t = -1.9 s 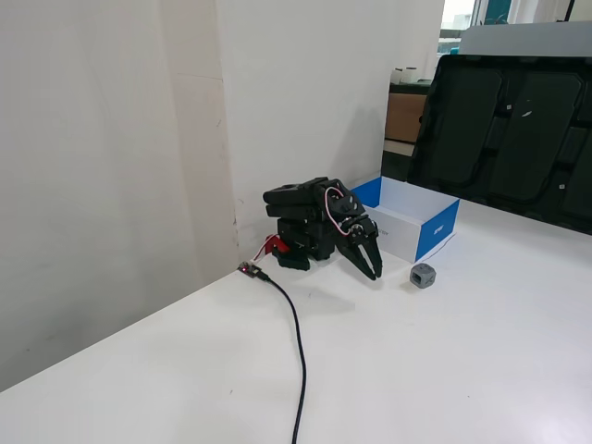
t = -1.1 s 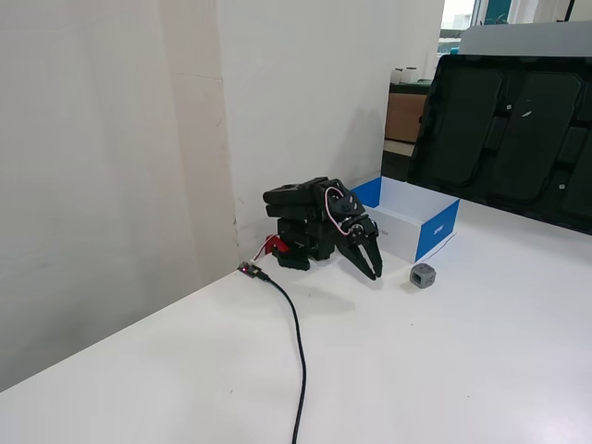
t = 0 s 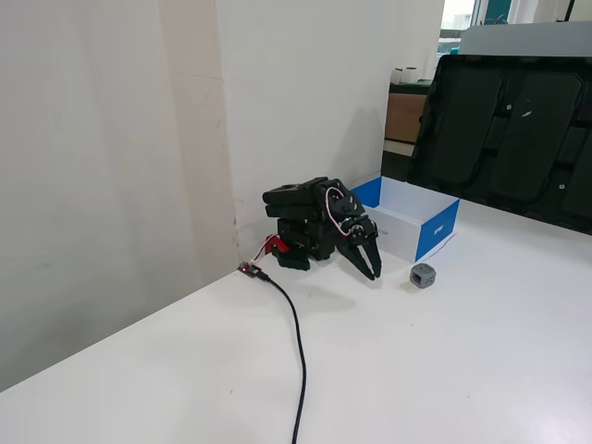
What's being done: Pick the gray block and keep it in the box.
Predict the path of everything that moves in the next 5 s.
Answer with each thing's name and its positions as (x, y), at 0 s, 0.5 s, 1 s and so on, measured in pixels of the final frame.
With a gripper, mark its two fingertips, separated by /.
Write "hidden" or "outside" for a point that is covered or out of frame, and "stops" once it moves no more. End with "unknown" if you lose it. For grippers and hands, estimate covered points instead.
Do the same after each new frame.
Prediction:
black gripper: (373, 279)/(378, 277) (372, 273)/(377, 271) (383, 254)/(388, 251) (391, 242)/(396, 239) (405, 237)/(411, 234) (415, 242)/(421, 241) (423, 253)/(428, 254) (422, 256)/(429, 259) (418, 261)/(433, 269) (418, 265)/(440, 275) (417, 265)/(442, 276)

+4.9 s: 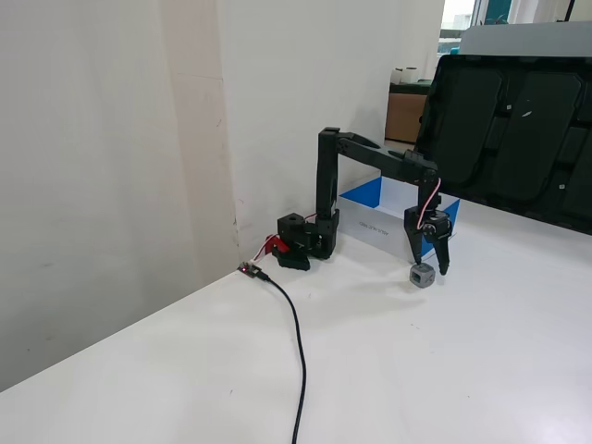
gray block: (423, 276) (423, 276) (422, 275) (422, 272) (432, 251) (426, 196) (411, 178) (405, 187) stops
black gripper: (418, 265)/(443, 275) (413, 267)/(438, 279) (410, 269)/(432, 282) (413, 267)/(430, 279) (422, 245)/(441, 255) (417, 197)/(436, 197) (403, 182)/(421, 175) (399, 192)/(415, 183) stops

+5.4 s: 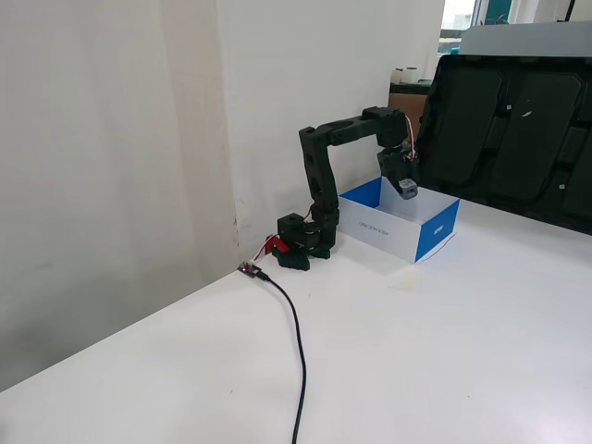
gray block: (406, 189) (399, 221) (392, 219) stops
black gripper: (401, 193)/(416, 185) (401, 194)/(417, 187) (401, 195)/(411, 191) (415, 199)/(421, 195) (437, 203)/(443, 198) (441, 216)/(446, 211) (416, 242)/(422, 238) (392, 267)/(398, 265) (386, 273)/(390, 269) (377, 277)/(383, 274) (376, 277)/(381, 274)

